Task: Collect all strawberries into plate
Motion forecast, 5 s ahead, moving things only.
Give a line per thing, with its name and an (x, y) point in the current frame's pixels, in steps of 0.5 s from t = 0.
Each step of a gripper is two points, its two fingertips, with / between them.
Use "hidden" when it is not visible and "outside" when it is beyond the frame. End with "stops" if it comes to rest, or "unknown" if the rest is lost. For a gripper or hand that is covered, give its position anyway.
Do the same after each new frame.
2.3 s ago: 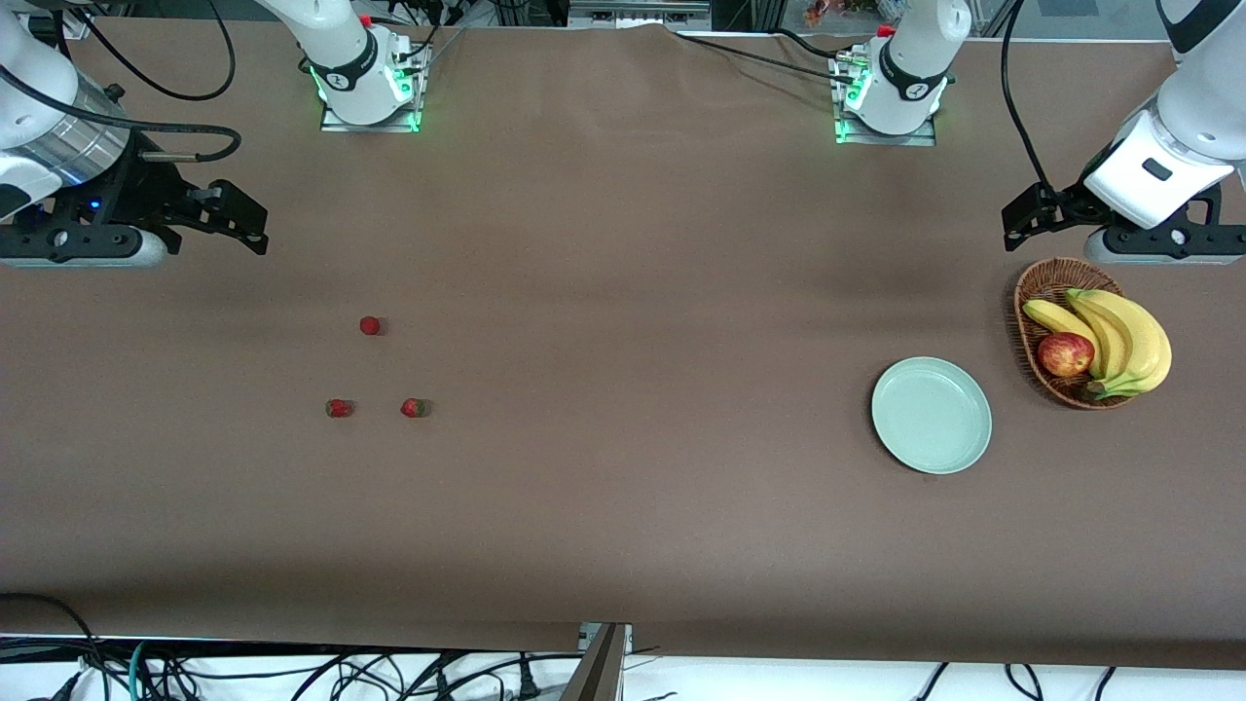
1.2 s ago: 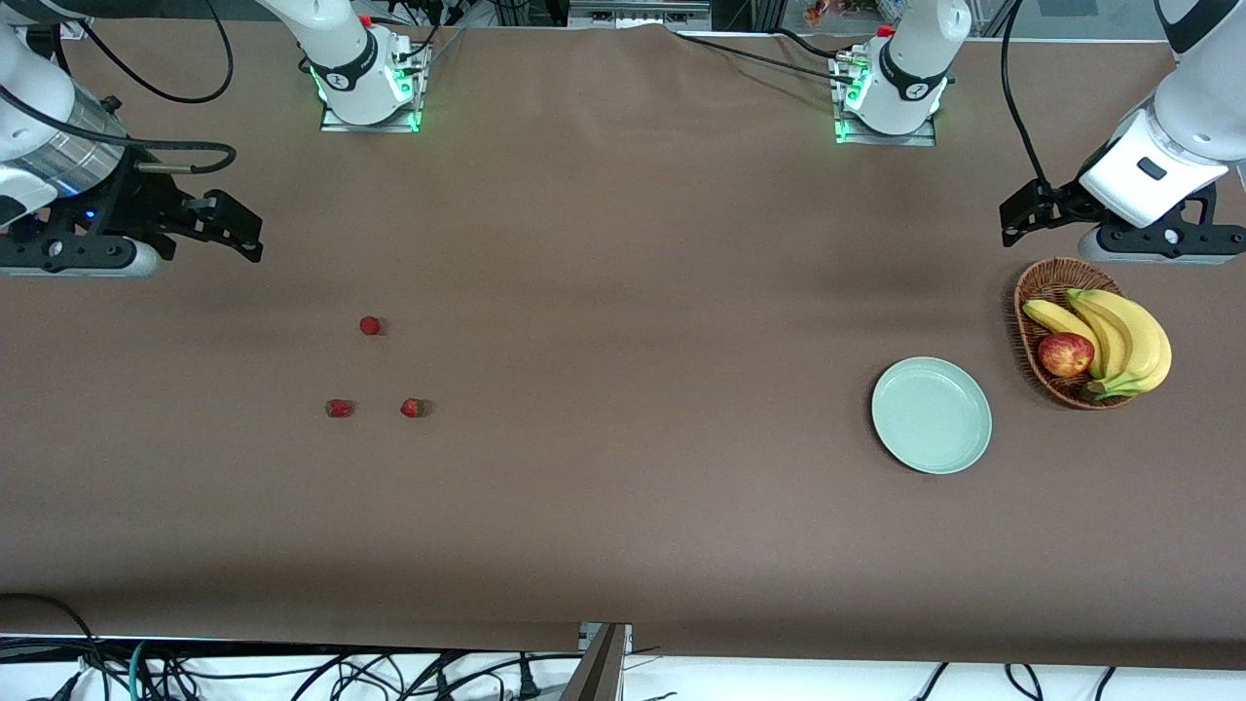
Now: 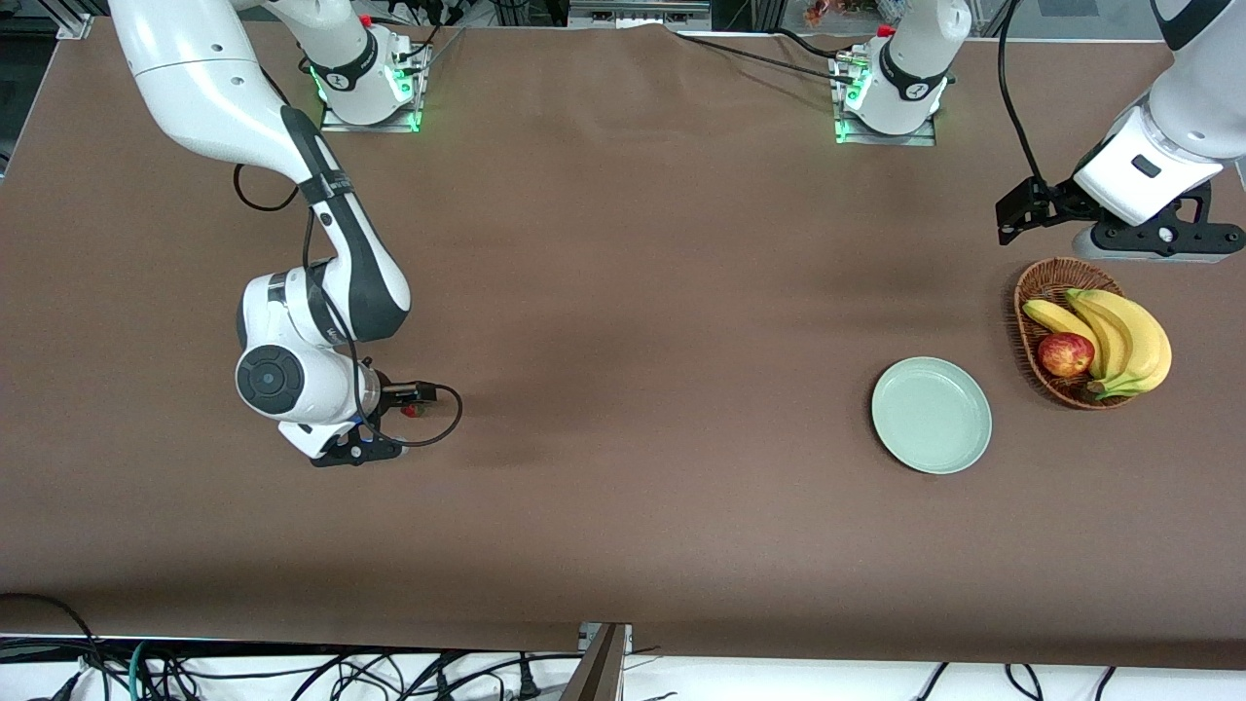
red strawberry: (413, 407) (413, 407) (413, 407) hidden hidden hidden hidden hidden hidden (750, 317) (750, 317)
robot's left gripper: (1003, 237)/(1080, 240) (1001, 236)/(1080, 240) (999, 237)/(1078, 241) (999, 237)/(1078, 241) (999, 237)/(1078, 241) (999, 237)/(1078, 241) (999, 237)/(1078, 241) (999, 236)/(1077, 240) (989, 240)/(1065, 245) (873, 286)/(934, 285) (741, 321)/(792, 307)
robot's right gripper: (370, 405)/(423, 399) (385, 419)/(430, 414) (395, 418)/(425, 416) (405, 417)/(425, 416) (480, 404)/(497, 405) (602, 380)/(617, 384) (709, 342)/(722, 346) (733, 339)/(758, 345) (688, 362)/(730, 376) (524, 387)/(577, 397) (361, 363)/(417, 365)

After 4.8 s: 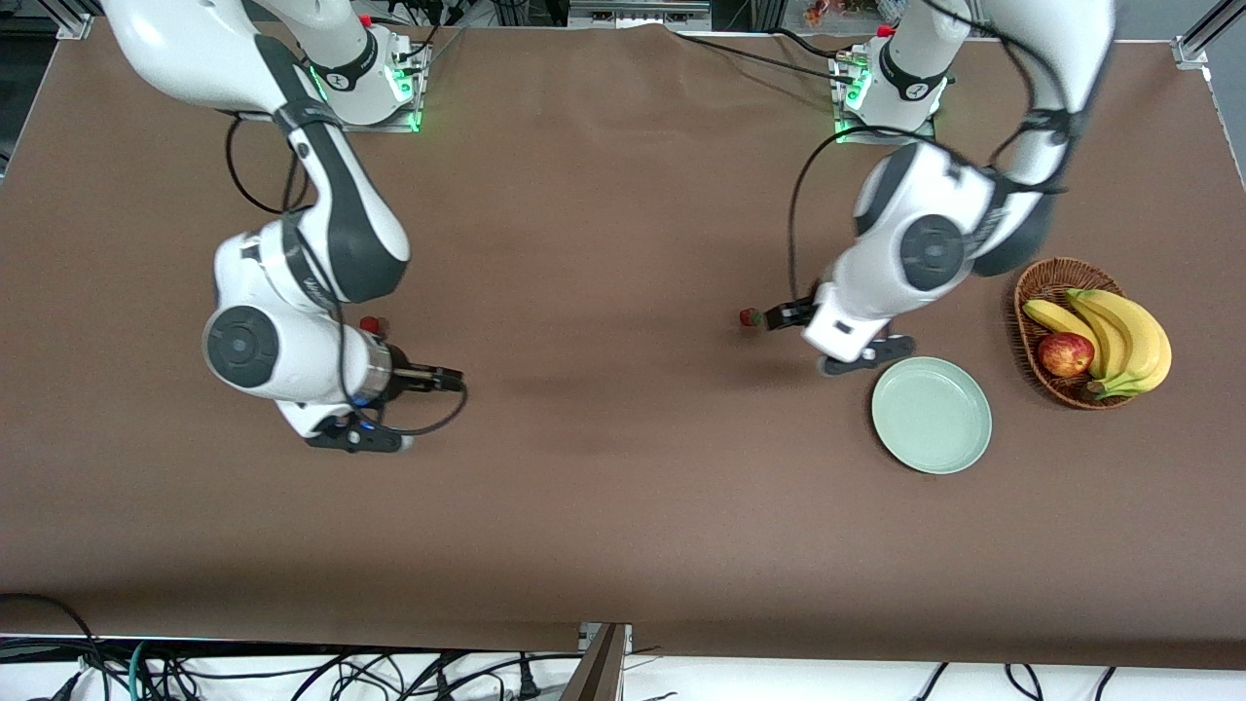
red strawberry: (750, 317) hidden hidden hidden hidden hidden hidden (907, 432) (907, 435) (907, 436) hidden
red strawberry: (370, 325) hidden hidden hidden (371, 327) (373, 334) (382, 350) (479, 372) (615, 374) (702, 358) (737, 372)
robot's left gripper: (781, 321)/(835, 307) (737, 325)/(785, 313) (725, 329)/(766, 320) (737, 328)/(752, 325) (753, 320)/(769, 318) (826, 334)/(844, 338) (915, 389)/(929, 402) (917, 410)/(931, 430) (915, 397)/(948, 443) (897, 374)/(937, 415) (856, 359)/(896, 395)
robot's right gripper: (401, 382)/(457, 386) (321, 328)/(375, 328) (339, 314)/(388, 315) (346, 323)/(393, 324) (358, 328)/(388, 327) (366, 330)/(383, 329) (373, 347)/(390, 346) (458, 374)/(476, 375) (607, 374)/(624, 378) (724, 346)/(738, 350) (728, 346)/(759, 356)

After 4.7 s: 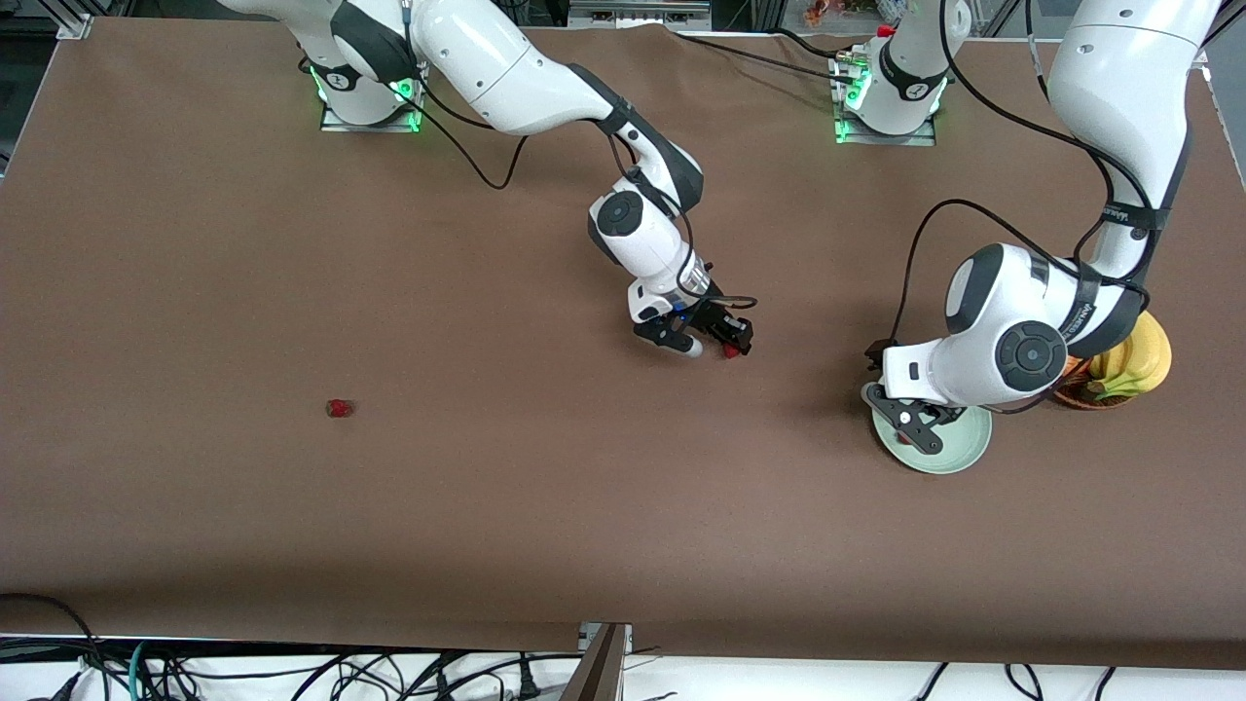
red strawberry: (730, 349) (741, 390) (728, 394) (716, 399) (714, 399) hidden hidden hidden hidden hidden hidden
red strawberry: (339, 409) (339, 409) hidden hidden (339, 409) (339, 409) (339, 409) (338, 410) (343, 413) (430, 418) (539, 420)
robot's left gripper: (874, 366)/(915, 404) (848, 357)/(889, 391) (777, 362)/(823, 390) (702, 379)/(747, 406) (694, 376)/(738, 401) (705, 389)/(731, 403) (736, 377)/(752, 385) (859, 359)/(876, 370) (928, 391)/(942, 405) (921, 387)/(953, 425) (890, 368)/(931, 410)
robot's right gripper: (731, 346)/(747, 352) (711, 357)/(747, 371) (586, 398)/(631, 410) (410, 438)/(460, 433) (318, 437)/(365, 425) (313, 423)/(358, 413) (316, 409)/(358, 399) (321, 408)/(343, 403) (324, 412)/(342, 407) (382, 425)/(401, 421) (530, 421)/(547, 422)

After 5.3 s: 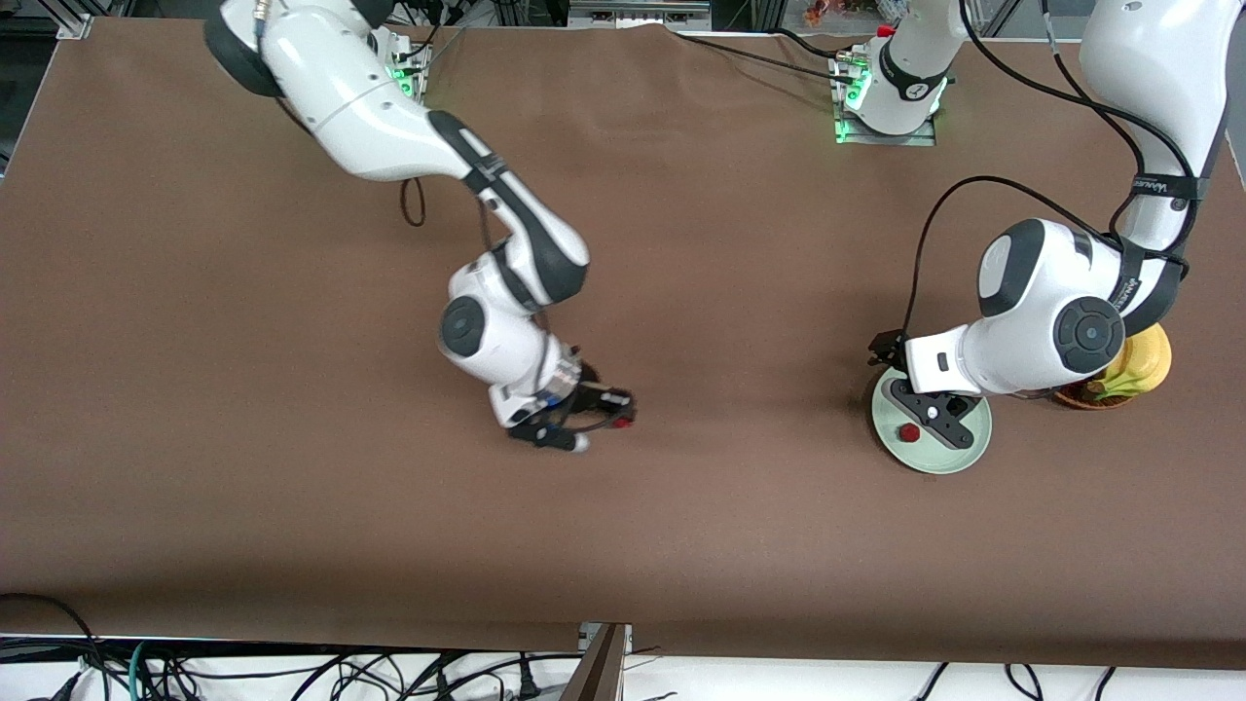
red strawberry: (621, 419) (718, 379) (692, 408) (685, 421) (685, 421) (686, 421) (687, 423) (689, 424) hidden hidden hidden
robot's left gripper: (872, 360)/(917, 395) (836, 346)/(886, 370) (822, 346)/(871, 370) (775, 368)/(823, 394) (680, 379)/(728, 400) (668, 403)/(712, 422) (670, 420)/(697, 432) (680, 426)/(695, 433) (705, 400)/(721, 406) (805, 393)/(820, 404) (918, 405)/(929, 420)
robot's right gripper: (618, 413)/(635, 416) (725, 373)/(741, 376) (714, 383)/(746, 391) (629, 419)/(666, 431) (491, 443)/(534, 445) (351, 415)/(402, 411) (249, 326)/(313, 319) (194, 271)/(267, 263) (174, 257)/(250, 250) (152, 258)/(232, 253) (129, 269)/(214, 265)

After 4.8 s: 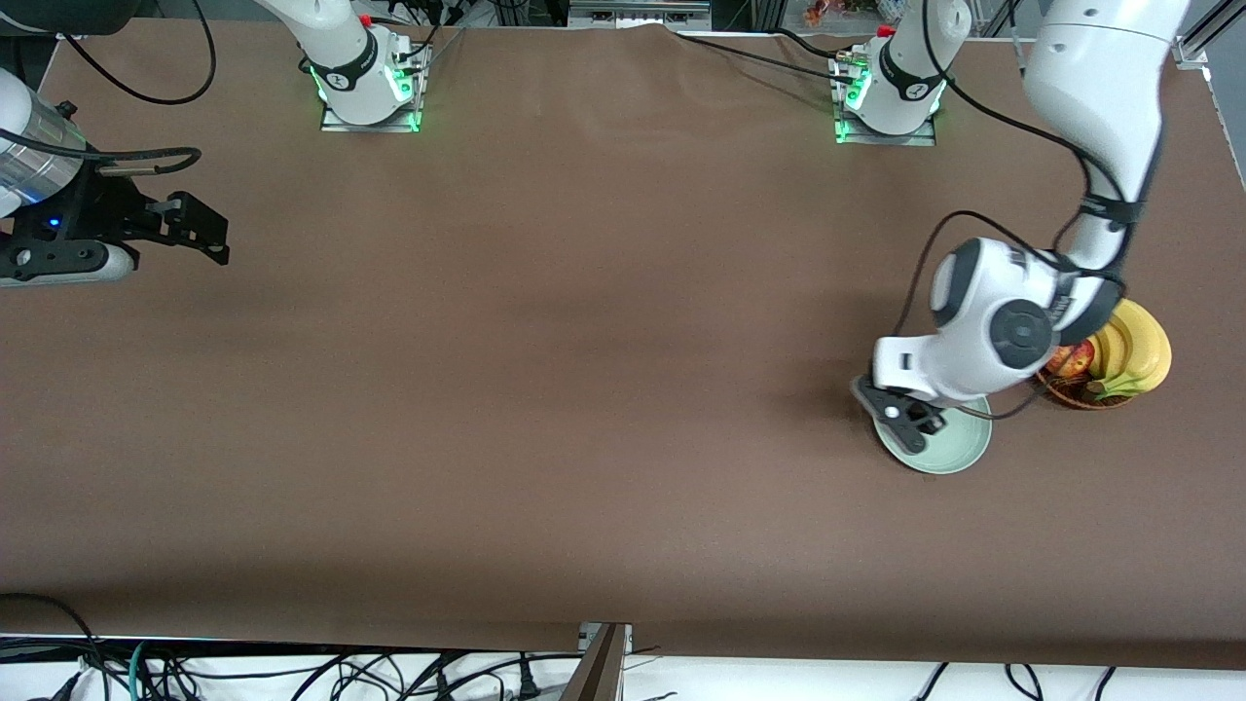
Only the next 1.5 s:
robot's left gripper: (873, 398)/(885, 412) (939, 412)/(949, 428) (929, 397)/(958, 444) (946, 355)/(985, 406)

